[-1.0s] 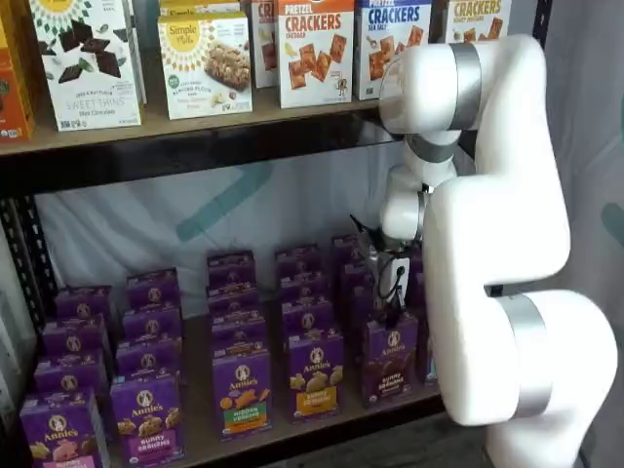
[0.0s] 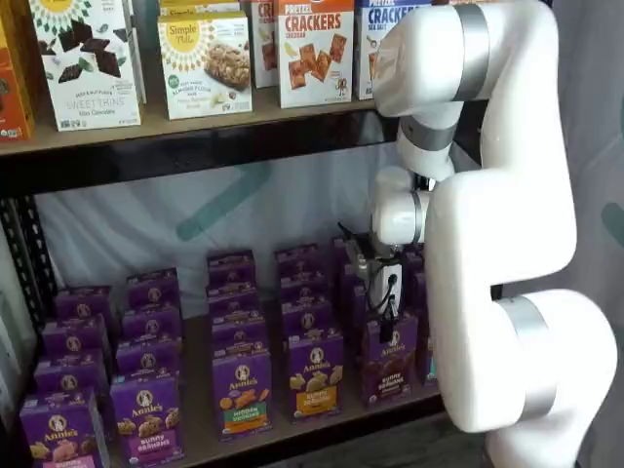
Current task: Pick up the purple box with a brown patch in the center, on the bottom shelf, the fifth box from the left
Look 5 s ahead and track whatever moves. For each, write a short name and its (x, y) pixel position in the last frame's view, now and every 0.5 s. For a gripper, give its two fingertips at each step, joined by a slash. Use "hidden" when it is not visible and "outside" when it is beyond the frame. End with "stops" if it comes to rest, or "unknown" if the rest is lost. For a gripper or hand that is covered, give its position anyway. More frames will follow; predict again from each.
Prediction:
robot gripper: (386, 340)/(377, 321) (388, 340)/(379, 321) (390, 340)/(382, 321) (393, 340)/(384, 322) (395, 346)/(386, 328) (394, 351)/(387, 334) (392, 352)/(387, 339) stops

